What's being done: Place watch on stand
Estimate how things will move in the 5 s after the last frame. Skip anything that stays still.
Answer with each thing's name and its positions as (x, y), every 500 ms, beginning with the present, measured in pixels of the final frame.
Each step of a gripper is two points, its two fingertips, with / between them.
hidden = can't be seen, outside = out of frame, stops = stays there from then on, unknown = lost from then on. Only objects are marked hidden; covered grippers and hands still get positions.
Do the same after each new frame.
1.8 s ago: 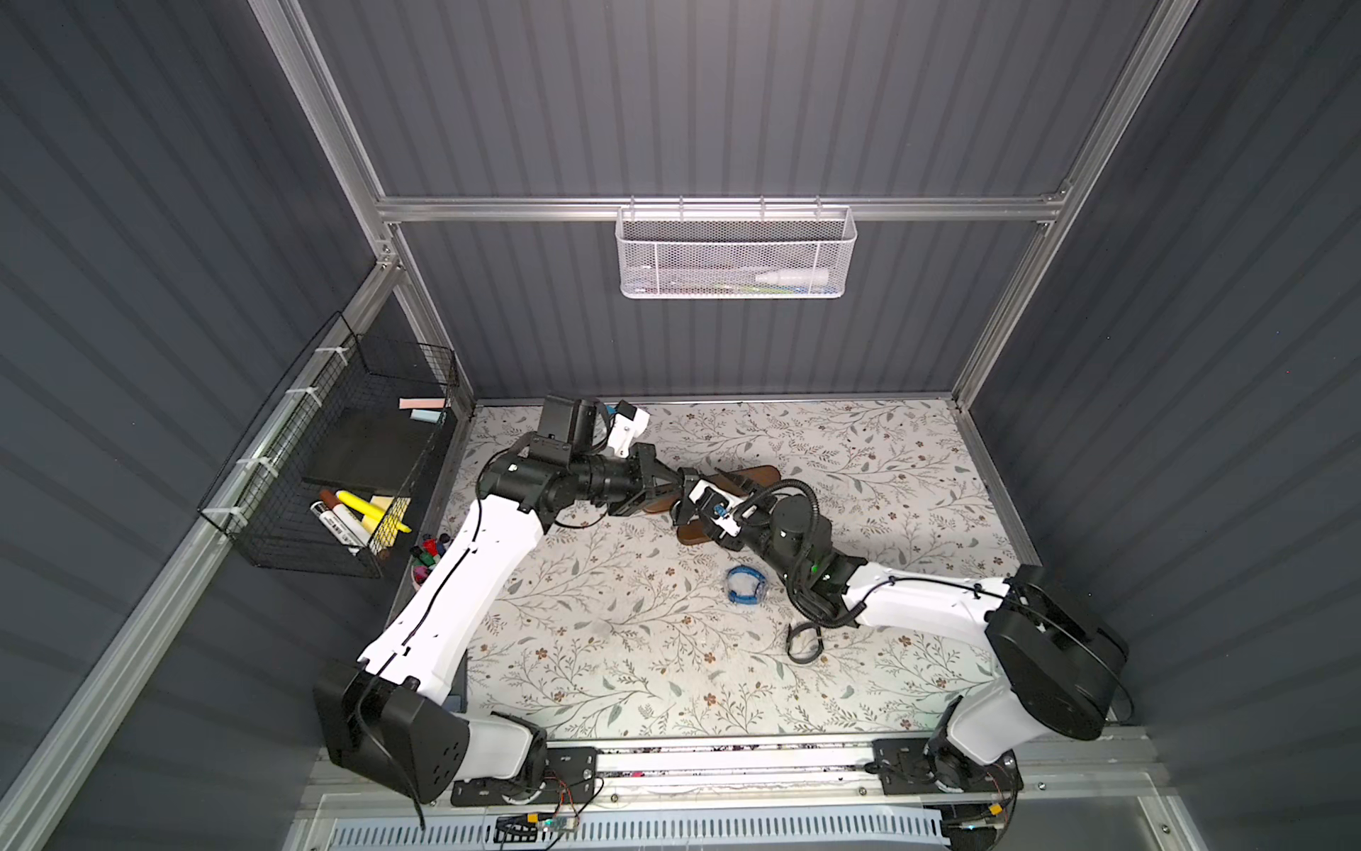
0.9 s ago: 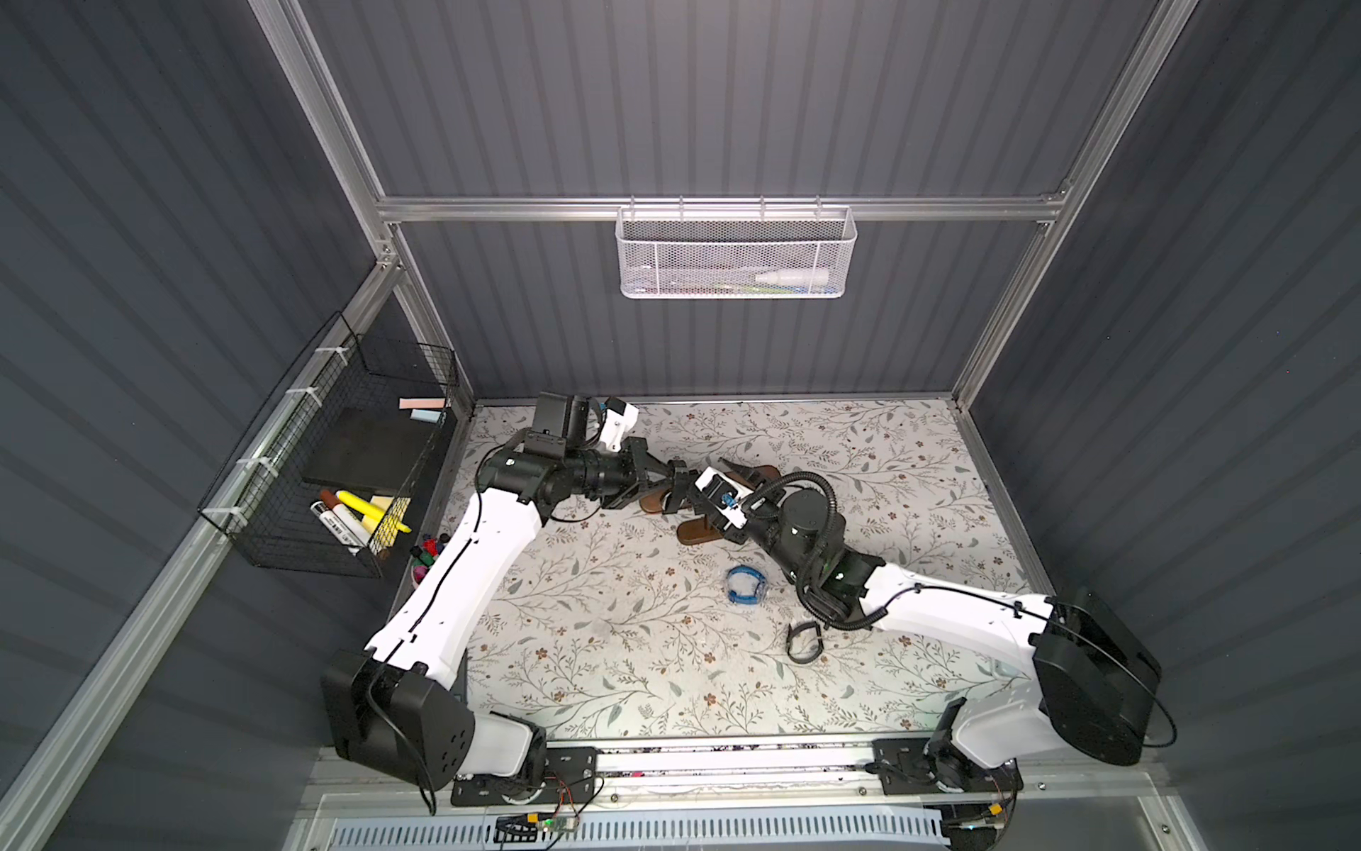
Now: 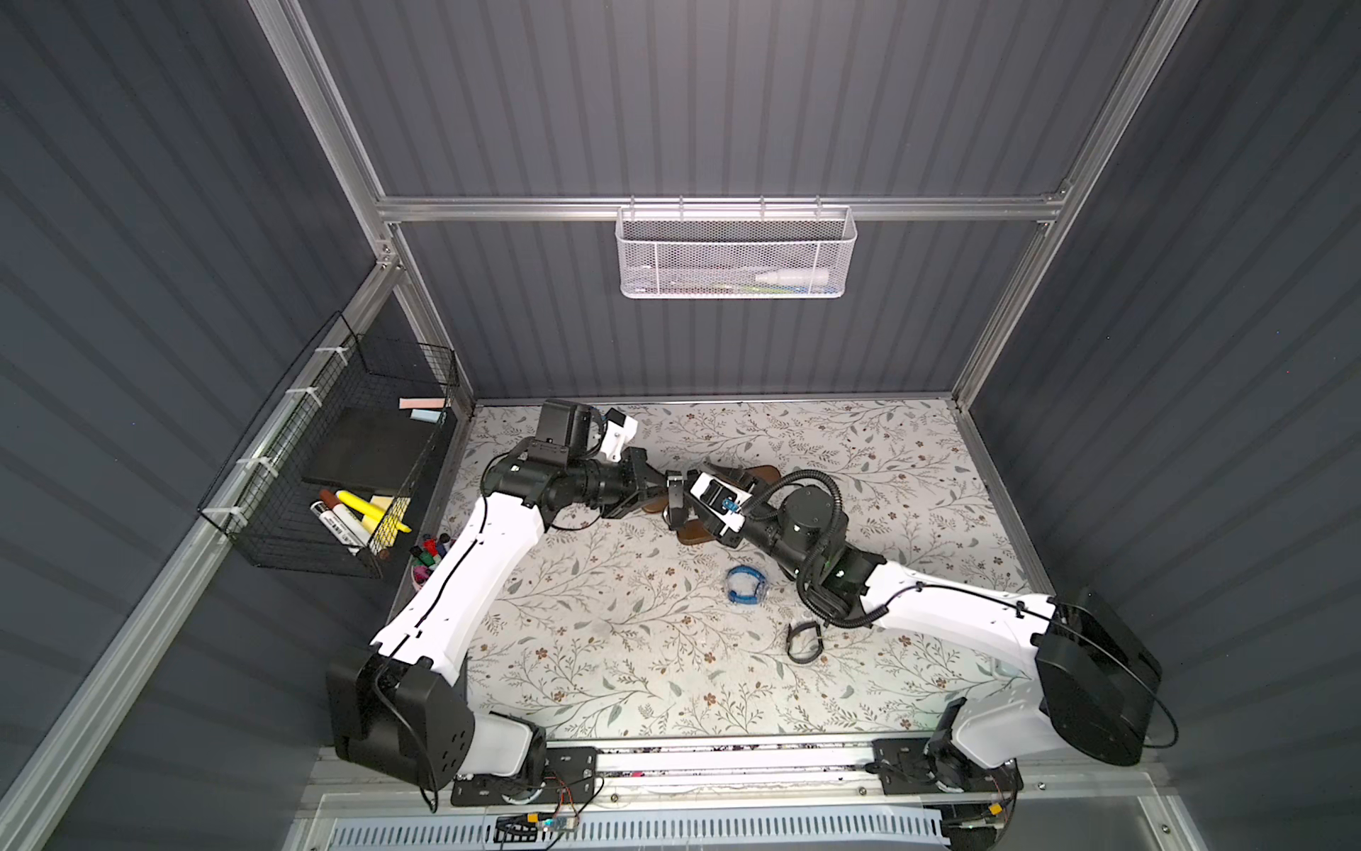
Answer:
black wristwatch: (676, 496) (678, 506) (670, 519) (661, 491) (661, 479) (661, 477) (657, 481) (657, 483) (657, 489) (646, 491) (644, 495)
robot's left gripper: (677, 486)/(677, 486) (677, 489)/(677, 489) (675, 507)/(676, 507) (665, 478)/(665, 478) (663, 472)/(663, 472) (663, 473)/(663, 473) (662, 476)/(663, 476) (662, 474)/(662, 474) (658, 477)/(658, 477) (648, 482)/(651, 481) (646, 483)/(647, 483)
robot's right gripper: (684, 493)/(703, 464) (680, 496)/(699, 467) (689, 489)/(708, 461) (667, 516)/(689, 488) (657, 508)/(675, 489) (656, 495)/(674, 479) (653, 490)/(669, 476) (662, 481)/(666, 478) (668, 480)/(669, 479) (672, 478)/(673, 477) (656, 496)/(689, 469)

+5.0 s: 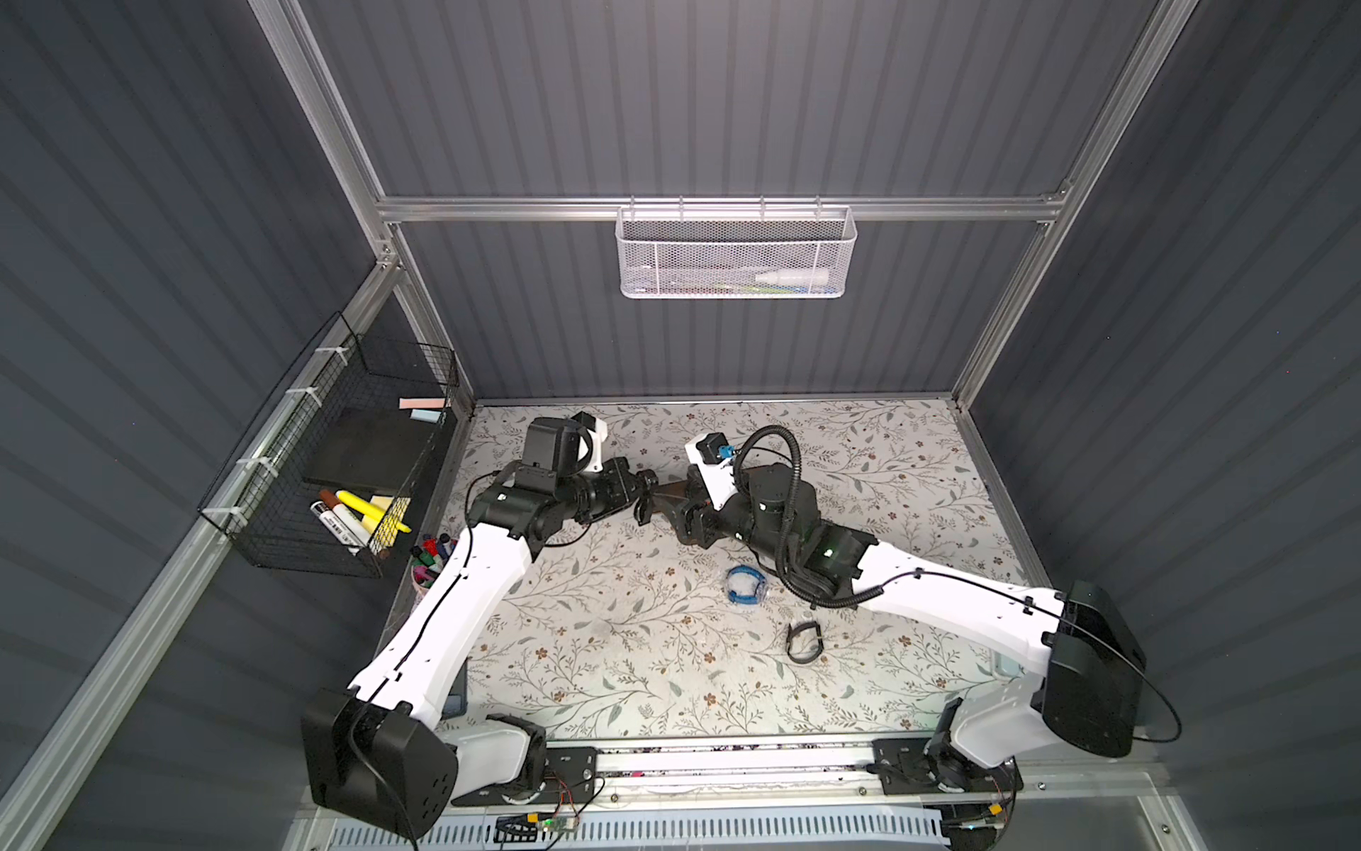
black wristwatch: (644, 496) (641, 494) (639, 491) (640, 487) (654, 476) (670, 469) (651, 500) (636, 499) stops
robot's left gripper: (646, 483)/(647, 483) (643, 480)/(643, 480) (638, 478)/(638, 478) (635, 477)/(636, 477) (621, 482)/(644, 477) (607, 491)/(641, 519) (639, 503)/(652, 547) (658, 520)/(662, 558) (656, 510)/(660, 543) (654, 512)/(658, 537) (655, 515)/(657, 529)
robot's right gripper: (655, 497)/(688, 470) (638, 488)/(668, 466) (634, 477)/(659, 460) (647, 471)/(652, 468) (653, 470)/(655, 469) (668, 451)/(669, 449) (651, 494)/(653, 491) (635, 492)/(636, 490) stops

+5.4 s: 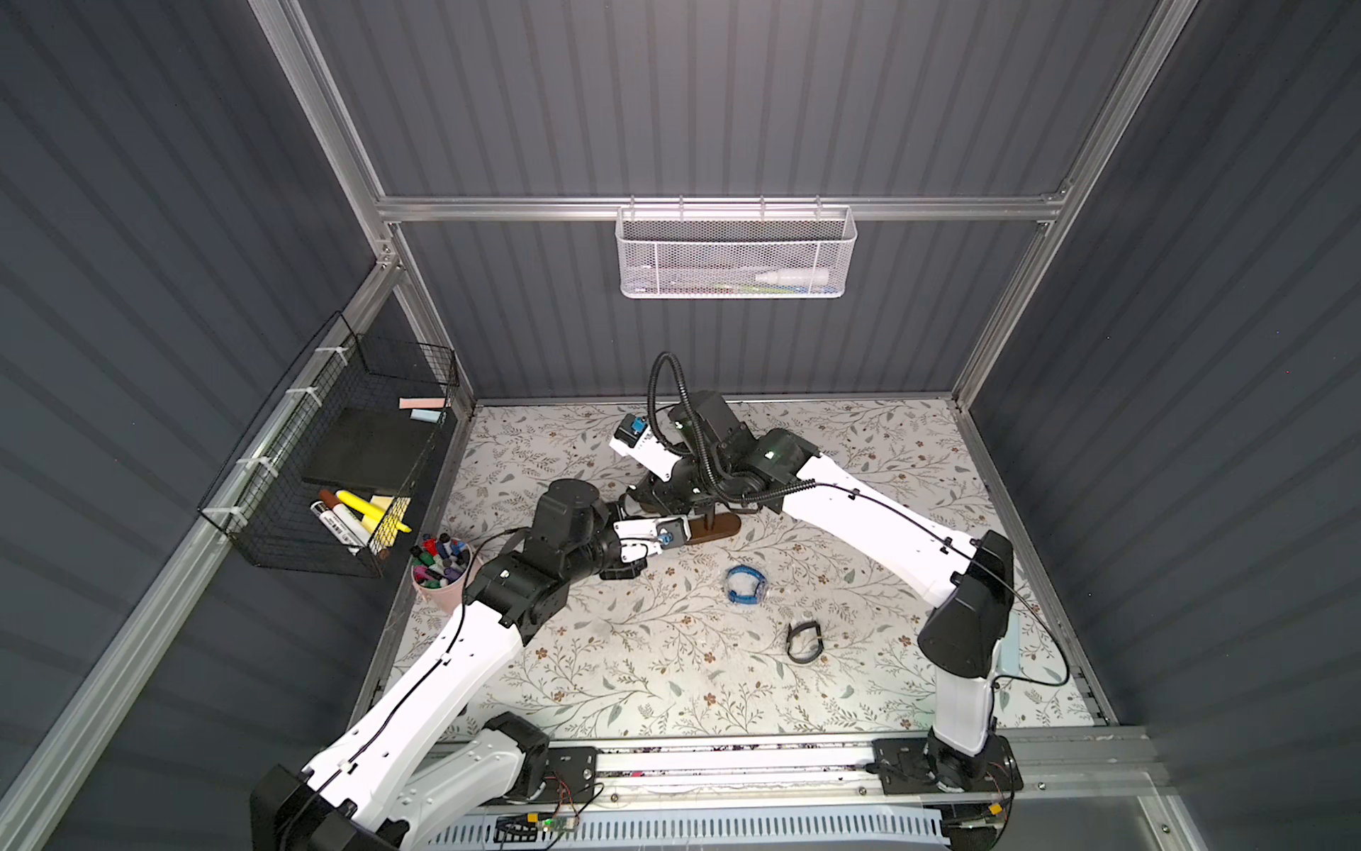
black wristwatch: (636, 506) (648, 491) (660, 475) (678, 463) (684, 458) (685, 454) (680, 458) (675, 463) (665, 473) stops
robot's left gripper: (656, 518)/(657, 522) (657, 515)/(658, 518) (663, 478)/(666, 480) (683, 466)/(684, 467) (685, 464)/(686, 465) (686, 460)/(687, 460) (685, 457)/(687, 457) (634, 423)/(677, 449) (633, 445)/(675, 478) (642, 456)/(680, 480) (648, 463)/(683, 485)
robot's right gripper: (633, 497)/(634, 495) (645, 488)/(675, 456) (707, 481)/(739, 451) (694, 481)/(717, 453) (690, 471)/(707, 445) (675, 466)/(689, 441) (680, 437)/(681, 436) (682, 445)/(682, 443) (669, 473)/(670, 472) stops

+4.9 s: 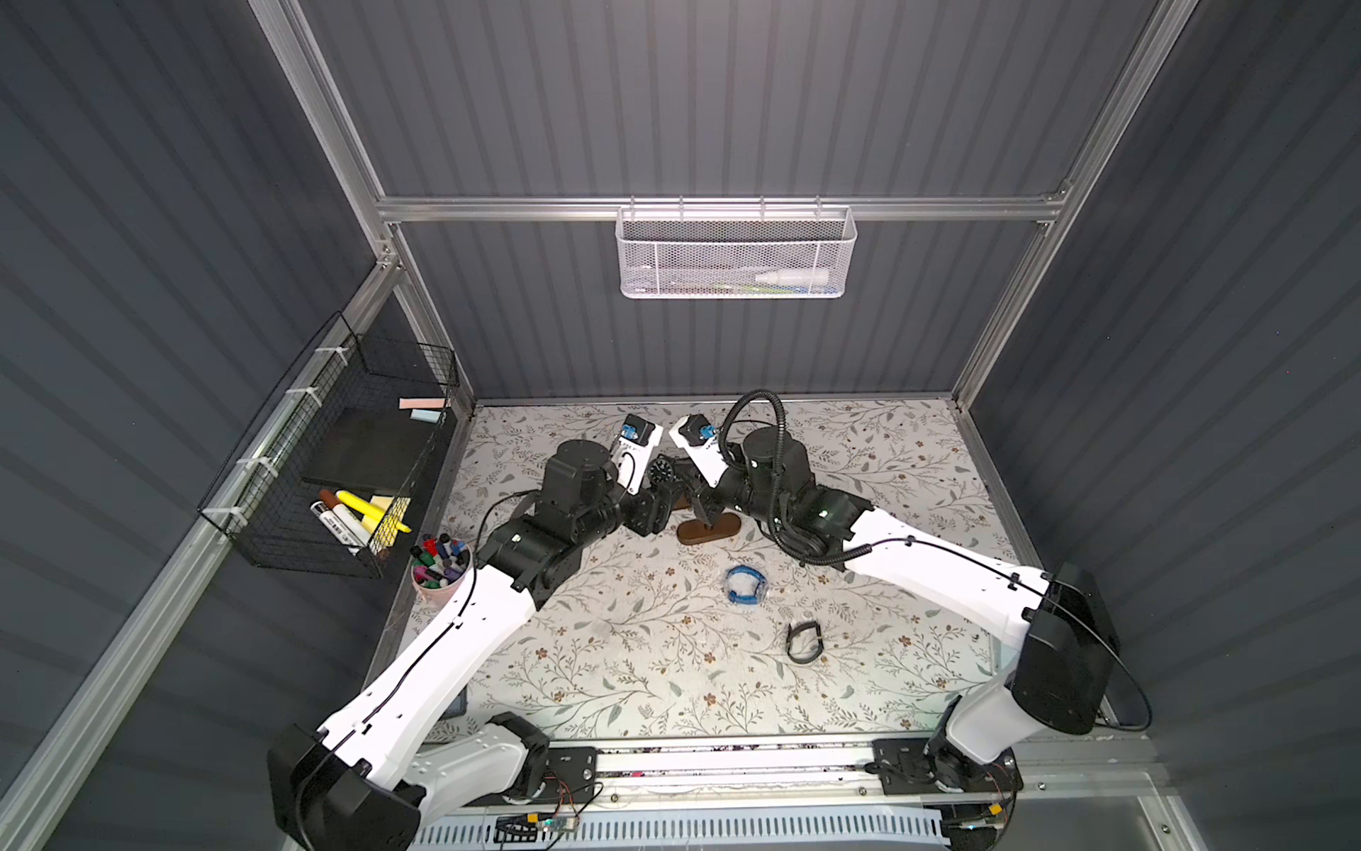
robot's left gripper: (649, 464)/(685, 487) (657, 462)/(678, 476) (662, 464)/(682, 477) (639, 463)/(661, 472) (604, 493)/(627, 493) (620, 503)/(642, 501) (624, 501)/(646, 499) (627, 497)/(649, 495) (635, 490)/(656, 488) (655, 490)/(676, 489) (659, 490)/(681, 490)
robot's right gripper: (669, 467)/(670, 465) (669, 467)/(670, 465) (673, 462)/(688, 447) (755, 426)/(811, 408) (778, 459)/(828, 454) (768, 480)/(812, 480) (758, 477)/(795, 476) (752, 481)/(785, 481) stops

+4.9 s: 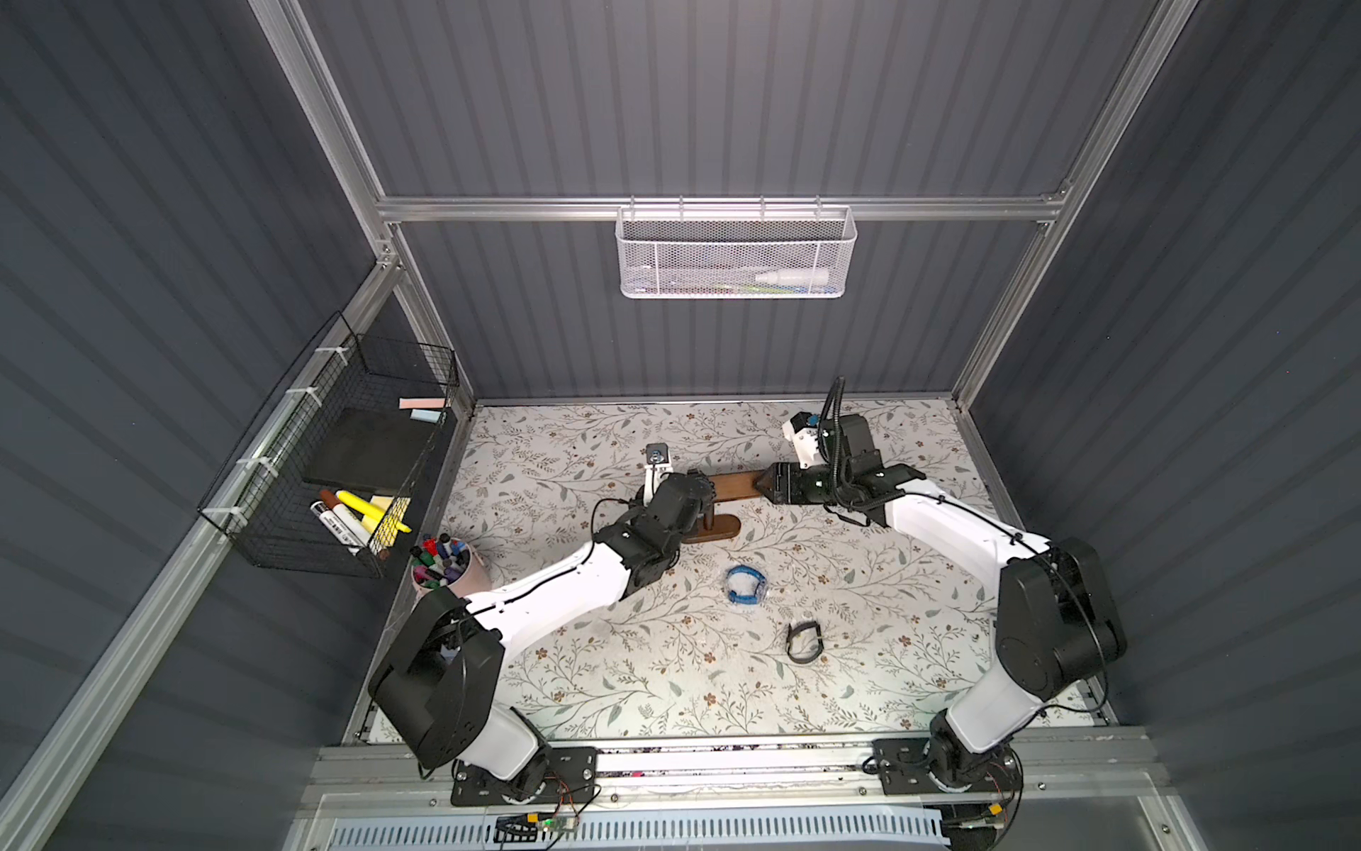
robot's left gripper: (659, 490)/(681, 490) (655, 491)/(683, 491) (646, 482)/(680, 482) (641, 489)/(697, 494) (642, 504)/(697, 515) (588, 506)/(645, 508) (577, 513)/(635, 512) (573, 520)/(631, 518) (575, 518)/(633, 516) (574, 518)/(631, 515) (613, 506)/(661, 508)
robot's right gripper: (754, 484)/(778, 484) (754, 484)/(777, 484) (752, 482)/(783, 482) (765, 504)/(808, 501) (754, 574)/(788, 544) (775, 608)/(782, 570) (768, 611)/(765, 580) (760, 606)/(754, 580) (748, 607)/(741, 579) (736, 598)/(734, 590) (726, 562)/(728, 553)

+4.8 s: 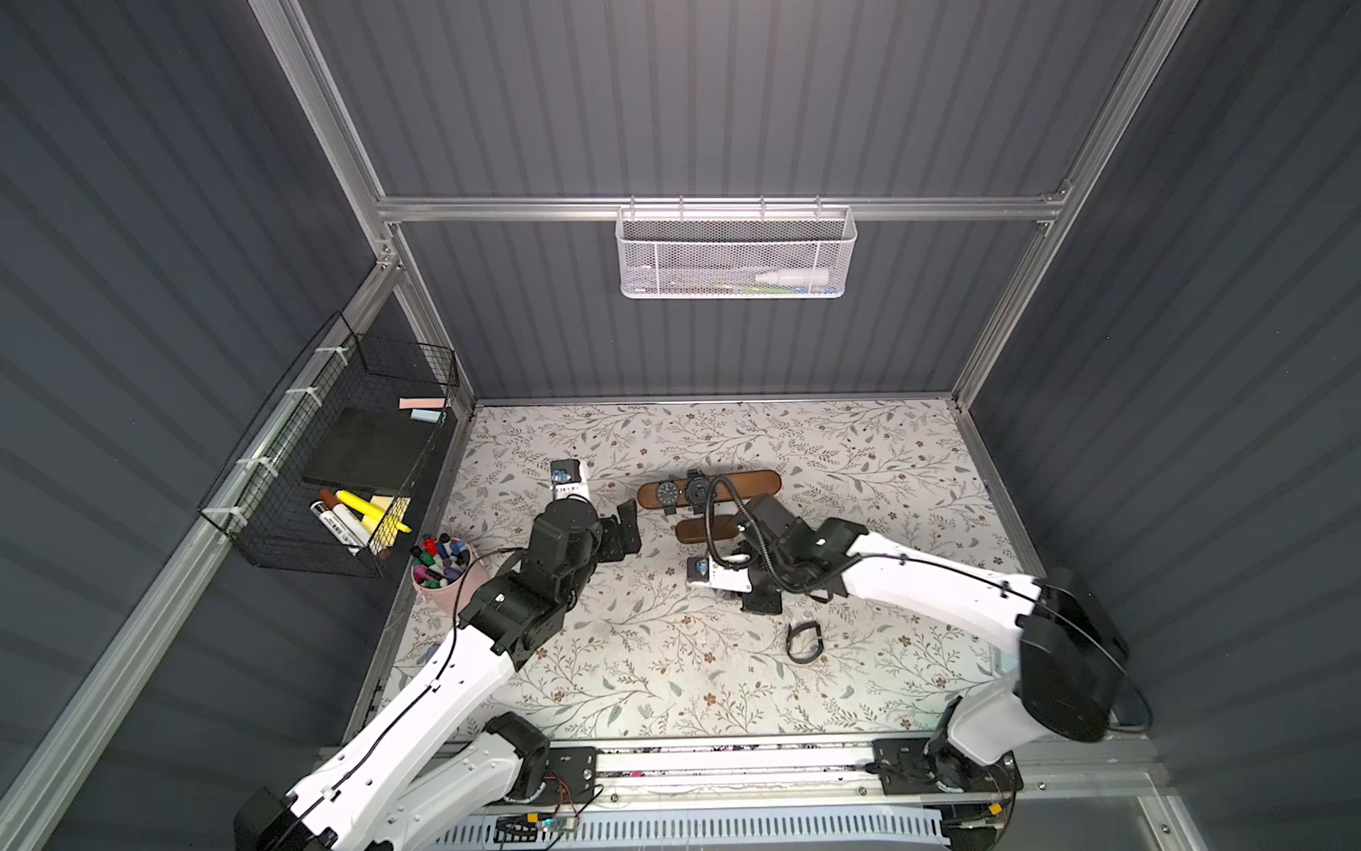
blue wristwatch: hidden (734, 549) (740, 515) (727, 504) (720, 497) (718, 498) (714, 507) (713, 510) (718, 501) (715, 479) (717, 483)
robot's left gripper: (582, 506)/(636, 505) (656, 502)/(688, 499) (662, 502)/(690, 509) (670, 493)/(692, 522) (691, 494)/(706, 520) (696, 487)/(711, 513) (694, 483)/(709, 509) (707, 485)/(718, 504) (717, 492)/(718, 494) (706, 466)/(707, 467) (704, 473)/(705, 474)
robot's right gripper: (728, 595)/(727, 586) (736, 566)/(738, 558) (744, 523)/(746, 518) (731, 503)/(732, 502) (724, 493)/(724, 493) (723, 493)/(722, 493) (718, 506)/(718, 506) (717, 509)/(717, 509) (721, 508)/(721, 506) (742, 494)/(772, 473) (722, 485)/(763, 461)

